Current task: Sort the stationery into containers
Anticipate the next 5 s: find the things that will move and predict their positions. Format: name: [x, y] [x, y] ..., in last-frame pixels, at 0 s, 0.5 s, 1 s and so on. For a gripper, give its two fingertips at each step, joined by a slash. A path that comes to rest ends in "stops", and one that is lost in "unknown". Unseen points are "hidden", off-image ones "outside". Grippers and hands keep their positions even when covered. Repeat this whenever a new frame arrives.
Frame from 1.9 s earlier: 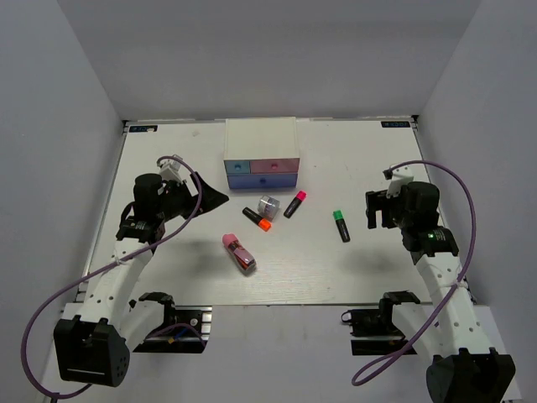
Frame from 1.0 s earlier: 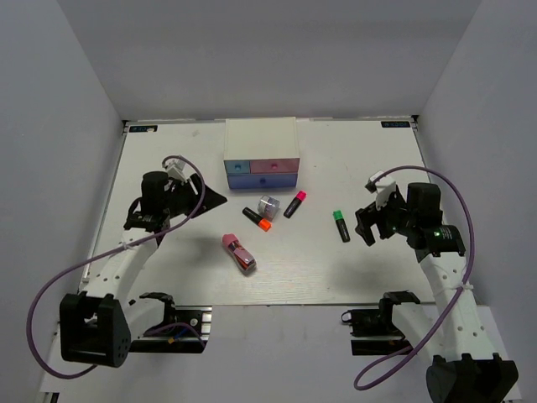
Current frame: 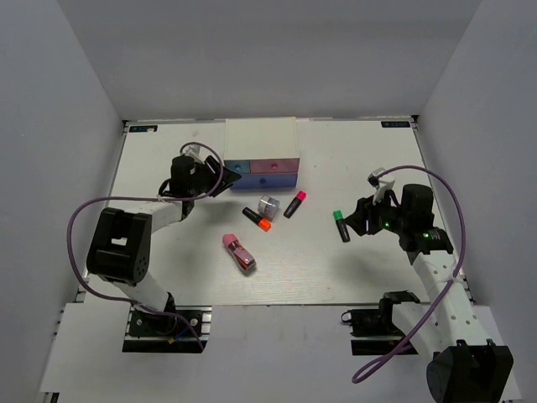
small light blue drawer: [237, 166] [237, 166] [237, 166] [237, 167] [237, 173] [238, 181] stops
pink drawer: [274, 165] [274, 165] [274, 165] [274, 165] [275, 168] [276, 175] [277, 175] [278, 175] [278, 175] [279, 175] [276, 165]
robot's left gripper: [232, 182]/[239, 176] [234, 176]/[242, 171] [237, 170]/[241, 167] [240, 171]/[242, 169] [239, 185]/[241, 183] [239, 193]/[242, 191] stops
robot's right gripper: [345, 219]/[355, 213] [344, 219]/[355, 213] [344, 220]/[356, 214] [345, 219]/[356, 214] [344, 220]/[356, 214] [343, 221]/[354, 215] [325, 178]/[329, 171] [283, 179]/[286, 162] [274, 175]/[277, 158] [272, 169]/[273, 163] [270, 156]/[271, 152]

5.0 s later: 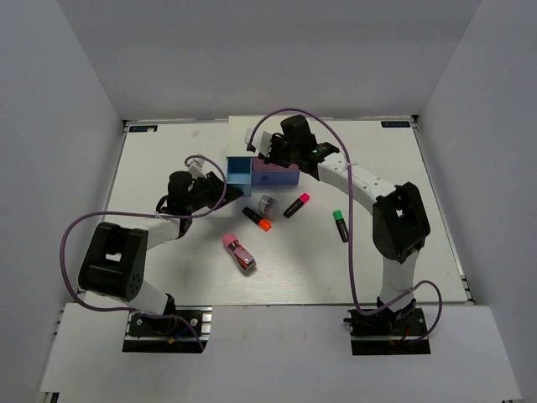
robot's left gripper: [240, 195]/[243, 193] [240, 199]/[243, 197] [244, 200]/[249, 197] [238, 206]/[248, 199] [229, 225]/[240, 219] [220, 235]/[232, 229] [219, 243]/[231, 237] stops
robot's right gripper: [270, 156]/[271, 152] [267, 170]/[272, 150] [269, 168]/[274, 144] [274, 198]/[275, 175] [283, 218]/[277, 196] [279, 215]/[268, 192] [275, 216]/[262, 195] [275, 217]/[260, 199] [276, 214]/[264, 202] [285, 223]/[269, 210] [286, 228]/[267, 213]

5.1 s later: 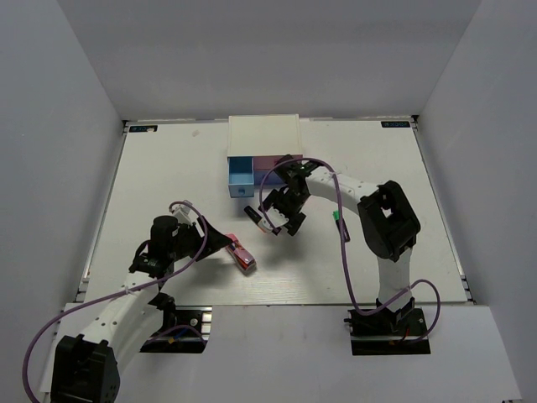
clear round jar of clips: hidden hidden [270, 207] [267, 197] [244, 163] [239, 167] [242, 171] [241, 171] [241, 171] [242, 175] [241, 179]
robot's right gripper: [285, 226]/[267, 212] [285, 224]/[272, 213] [285, 216]/[272, 202] [272, 193]/[260, 178] [251, 170]/[241, 155] [247, 174]/[236, 161] [250, 178]/[238, 165] [250, 177]/[237, 165] [249, 177]/[237, 165] [252, 181]/[235, 164] [250, 176]/[232, 159]

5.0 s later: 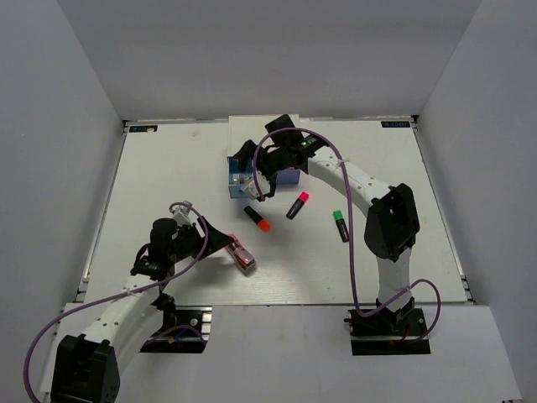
small light blue drawer: [241, 176] [241, 176] [241, 176] [243, 176] [243, 172] [243, 166] stops
clear round jar of clips: [241, 179] [241, 179] [241, 179] [243, 179] [243, 170] [243, 163] [243, 160] hidden hidden hidden hidden
robot's left gripper: [222, 245]/[233, 239] [228, 230]/[231, 228] [237, 203]/[237, 203] [242, 197]/[242, 196] [241, 184]/[241, 183] [239, 172]/[240, 172] [237, 168]/[238, 167] [236, 167]/[237, 166] [233, 175]/[239, 169] [219, 202]/[234, 193] [217, 225]/[231, 211]
robot's right gripper: [250, 177]/[233, 160] [249, 161]/[249, 159] [273, 165]/[277, 135] [300, 180]/[300, 180] [308, 184]/[308, 184] [309, 191]/[311, 186] [310, 196]/[313, 188] [309, 201]/[314, 190] [305, 203]/[312, 192] [297, 195]/[305, 191] [284, 185]/[291, 186]

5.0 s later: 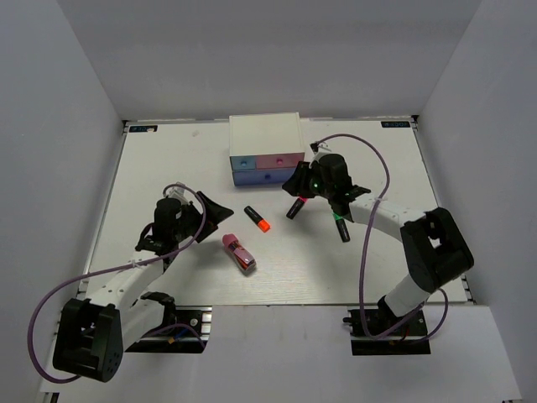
robot's left gripper: [217, 225]/[231, 211] [215, 229]/[230, 215] [214, 232]/[229, 219] [214, 234]/[228, 220] [214, 236]/[228, 222] [215, 241]/[228, 225] [215, 243]/[228, 227] [215, 249]/[229, 232] [217, 246]/[232, 228] [225, 250]/[242, 234] [238, 247]/[248, 239]
robot's right gripper: [284, 185]/[291, 185] [275, 169]/[284, 171] [277, 163]/[284, 165] [276, 163]/[283, 165] [277, 162]/[281, 163] [280, 168]/[284, 168] [284, 176]/[287, 177] [282, 181]/[292, 184] [286, 191]/[301, 193] [290, 201]/[305, 198] [291, 203]/[308, 190]

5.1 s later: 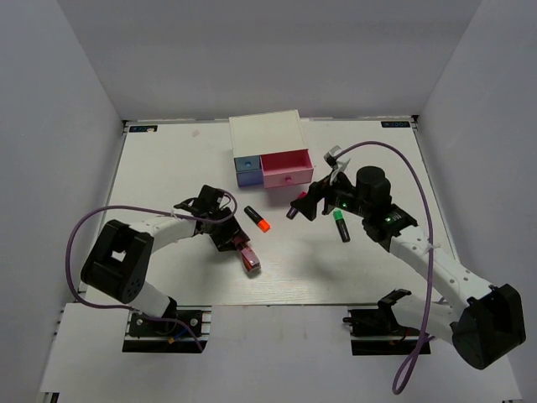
pink-capped clear tube: [246, 253] [259, 196] [274, 165] [280, 149] [281, 150] [284, 155] [281, 160] [280, 164] [284, 168] stops
robot's left gripper: [238, 247]/[248, 239] [251, 183]/[261, 178] [268, 157]/[275, 148] [263, 141]/[269, 131] [268, 147]/[275, 139] [271, 145]/[280, 137] [267, 150]/[280, 140] [255, 145]/[270, 135] [252, 147]/[252, 147] [225, 198]/[245, 190] [213, 220]/[232, 211]
robot's right gripper: [292, 201]/[309, 188] [311, 181]/[311, 181] [319, 177]/[319, 177] [321, 181]/[321, 181] [321, 183]/[321, 183] [321, 183]/[321, 183] [321, 183]/[321, 183] [320, 184]/[320, 183] [317, 188]/[317, 188] [305, 197]/[305, 197] [291, 195]/[291, 192]

